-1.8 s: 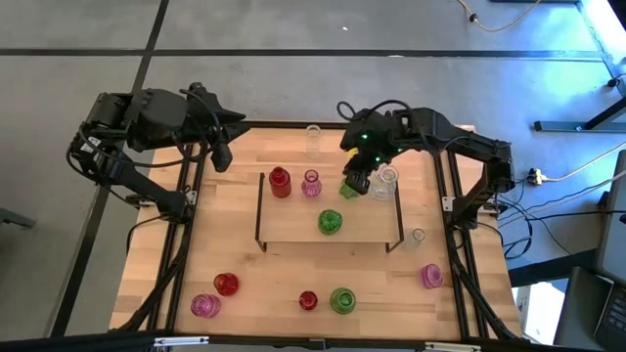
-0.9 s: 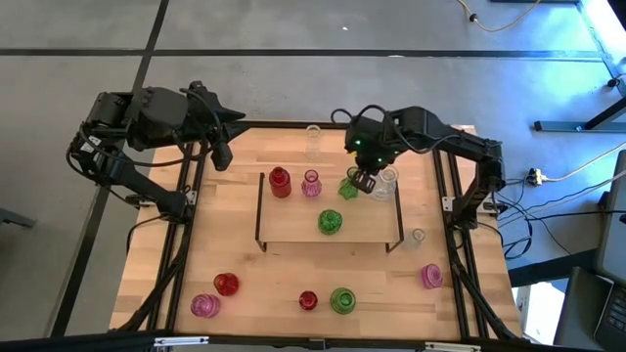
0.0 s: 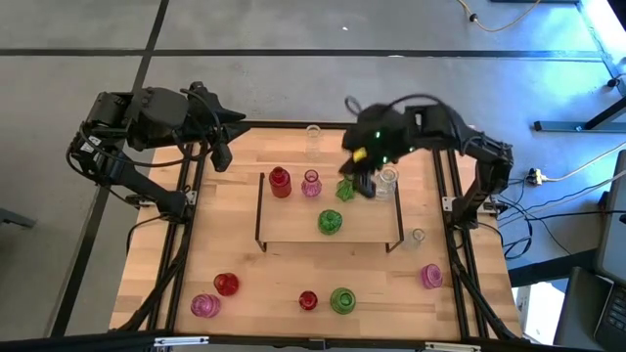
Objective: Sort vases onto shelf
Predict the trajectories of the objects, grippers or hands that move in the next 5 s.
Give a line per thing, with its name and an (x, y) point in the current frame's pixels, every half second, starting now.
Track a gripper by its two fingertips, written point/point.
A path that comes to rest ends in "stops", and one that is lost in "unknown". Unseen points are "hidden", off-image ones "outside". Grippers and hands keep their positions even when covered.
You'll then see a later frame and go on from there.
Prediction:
round green vase: (330, 222) (330, 222) (330, 222) (330, 222) hidden (331, 221) (335, 216) (339, 212) (343, 212) stops
robot's left gripper: (247, 118)/(251, 127) (248, 121)/(252, 131) (249, 126)/(252, 136) (249, 128)/(251, 138) stops
robot's right gripper: (340, 177)/(340, 177) (327, 218)/(327, 218) (325, 217)/(325, 217) (326, 219)/(326, 219) (323, 214)/(323, 214) (331, 216)/(331, 216) (328, 218)/(328, 218) (338, 211)/(338, 211) (345, 213)/(345, 213) (347, 216)/(347, 216) (345, 208)/(345, 208)

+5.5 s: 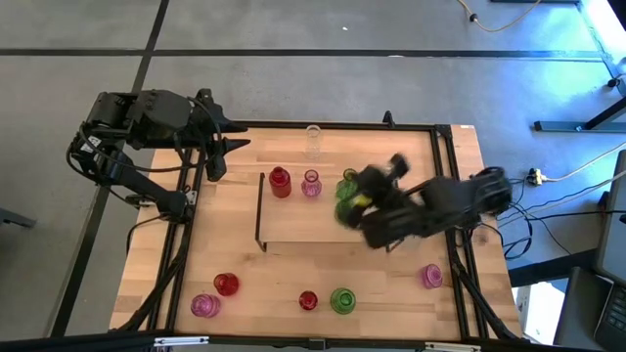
small clear vase: (414, 240) (414, 240) (414, 240) (414, 240) (414, 240) hidden hidden hidden (416, 231) (396, 220) (384, 213)
robot's left gripper: (248, 131)/(251, 141) (252, 135)/(254, 145) (264, 133)/(267, 143) (280, 142)/(283, 152) (281, 142)/(284, 152) (281, 142)/(284, 152) (281, 142)/(284, 152) (282, 144)/(284, 153) (286, 140)/(287, 150) (287, 139)/(289, 149) (288, 148)/(289, 158)
robot's right gripper: (351, 171)/(351, 171) (401, 165)/(401, 165) (430, 202)/(430, 202) (432, 216)/(438, 214) (428, 228)/(435, 225) (422, 239)/(429, 237) (420, 235)/(427, 234) (420, 237)/(421, 237) (440, 226)/(440, 226) (403, 214)/(403, 214) (391, 206)/(391, 206)

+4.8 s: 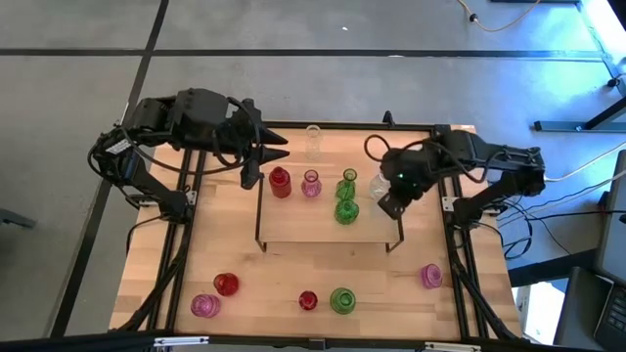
robot's right gripper: (390, 204)/(390, 204) (390, 205)/(390, 205) (392, 206)/(392, 206) (392, 203)/(392, 203) (392, 206)/(392, 205) (391, 205)/(393, 203) (391, 203)/(393, 201) (395, 194)/(397, 193) (406, 218)/(409, 216) (402, 223)/(402, 223) (398, 219)/(398, 219)

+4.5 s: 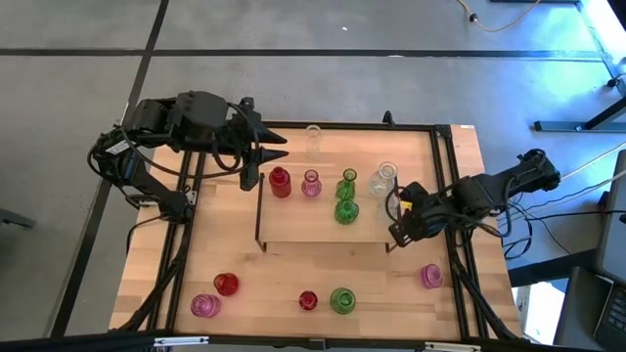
robot's left gripper: (287, 143)/(288, 153) (285, 144)/(286, 154) (285, 144)/(286, 154) (285, 144)/(286, 154) (285, 144)/(286, 154) (283, 145)/(284, 155) (301, 110)/(303, 118) (307, 106)/(311, 109) (304, 122)/(309, 125) (308, 133)/(313, 135) (306, 140)/(306, 140)
robot's right gripper: (402, 223)/(402, 223) (398, 219)/(398, 219) (394, 216)/(394, 216) (395, 213)/(395, 213) (390, 211)/(390, 211) (390, 207)/(390, 207) (383, 146)/(383, 146) (380, 138)/(380, 138) (376, 142)/(376, 142) (375, 145)/(375, 145) (374, 148)/(374, 148)

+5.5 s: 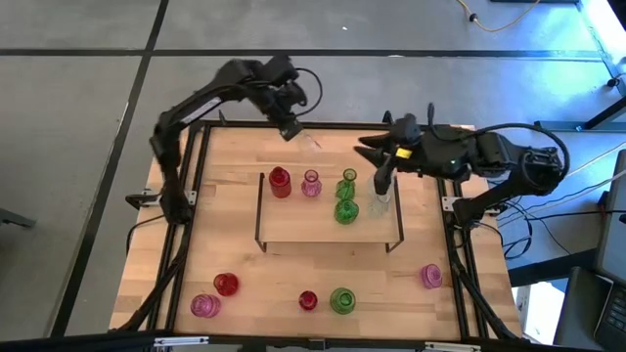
tall clear vase: (304, 140) (310, 150) (315, 160) (313, 165) (310, 169) (308, 174) (307, 173) (306, 171) (307, 174) (325, 176) (356, 192)
robot's left gripper: (297, 130)/(297, 131) (297, 150)/(298, 151) (302, 152)/(302, 153) (303, 157)/(303, 158) (300, 166)/(300, 167) (301, 160)/(302, 163) (298, 151)/(299, 154) (298, 151)/(299, 154) (296, 143)/(298, 152) (260, 111)/(263, 119) (249, 108)/(252, 116)
robot's right gripper: (354, 147)/(358, 141) (312, 175)/(315, 157) (309, 166)/(313, 148) (304, 181)/(306, 163) (299, 179)/(299, 170) (297, 176)/(298, 167) (297, 169)/(298, 160) (298, 173)/(299, 164) (299, 174)/(300, 166) (312, 169)/(314, 161) (363, 180)/(368, 173)

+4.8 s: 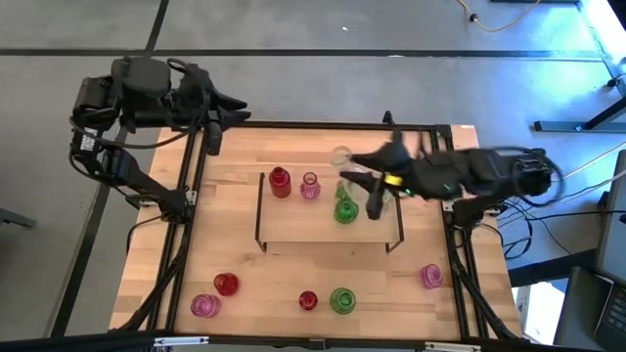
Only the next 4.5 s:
tall clear vase: (350, 174) (366, 219) (364, 235) (366, 234) (369, 232) (372, 229) (374, 227) (376, 222) (378, 219) (378, 217)
robot's left gripper: (248, 106)/(251, 114) (251, 107)/(254, 116) (251, 104)/(254, 113) (257, 106)/(260, 115) (271, 111)/(274, 120) stops
robot's right gripper: (343, 171)/(347, 162) (373, 215)/(379, 209) (362, 232)/(368, 226) (364, 231)/(370, 225) (366, 229)/(372, 224) (367, 230)/(376, 221) (369, 228)/(377, 220) (373, 224)/(381, 215) (372, 224)/(383, 213) (376, 219)/(386, 208)

